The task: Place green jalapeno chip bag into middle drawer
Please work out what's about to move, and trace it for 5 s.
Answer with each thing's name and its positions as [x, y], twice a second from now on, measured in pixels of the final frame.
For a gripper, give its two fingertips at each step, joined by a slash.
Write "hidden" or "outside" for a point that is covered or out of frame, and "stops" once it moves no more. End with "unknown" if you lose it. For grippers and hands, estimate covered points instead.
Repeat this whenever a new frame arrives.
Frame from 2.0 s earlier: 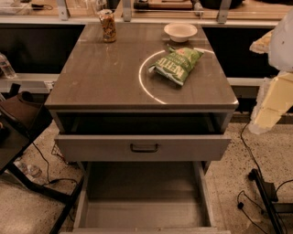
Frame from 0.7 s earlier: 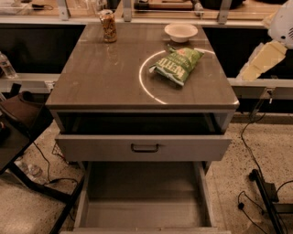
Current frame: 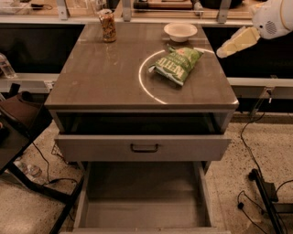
robot gripper with yellow fingers: [219, 54]/[250, 9] [217, 57]/[247, 13] [207, 69]/[233, 30] [196, 78]/[218, 44] [189, 84]/[208, 55] [188, 83]/[200, 64] [188, 81]/[197, 67] [188, 81]/[204, 58] [187, 83]/[208, 55] [181, 81]/[203, 52] [167, 69]/[189, 43]

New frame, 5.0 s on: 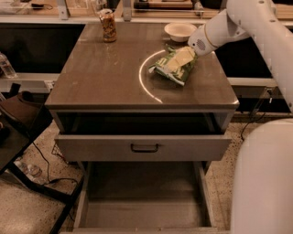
green jalapeno chip bag: [175, 64] [172, 64] [168, 64] [167, 62] [167, 62] [168, 60] [172, 55] [180, 45] [173, 35] [176, 76] [183, 89]
robot gripper with yellow fingers: [167, 69]/[189, 43] [159, 67]/[179, 44] [152, 66]/[170, 45] [153, 64]/[164, 50] [153, 64]/[162, 52] [155, 60]/[163, 50] [160, 51]/[168, 42] [169, 33]/[173, 24] [162, 15]/[168, 6] [165, 54]/[171, 45] [174, 68]/[179, 61]

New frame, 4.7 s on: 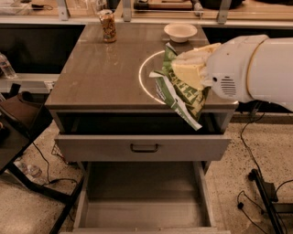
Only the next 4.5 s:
green jalapeno chip bag: [182, 86] [184, 90] [191, 115] [199, 148] [201, 177] [197, 181] [188, 189] [179, 195] [178, 196] [176, 206]
robot gripper with yellow fingers: [173, 65]/[178, 58] [174, 69]/[179, 62] [184, 94]/[188, 88] [195, 129]/[198, 123] [199, 159]/[202, 155] [195, 165]/[198, 160] [186, 173]/[189, 169] [177, 181]/[181, 177] [176, 182]/[179, 178] [168, 187]/[186, 175]

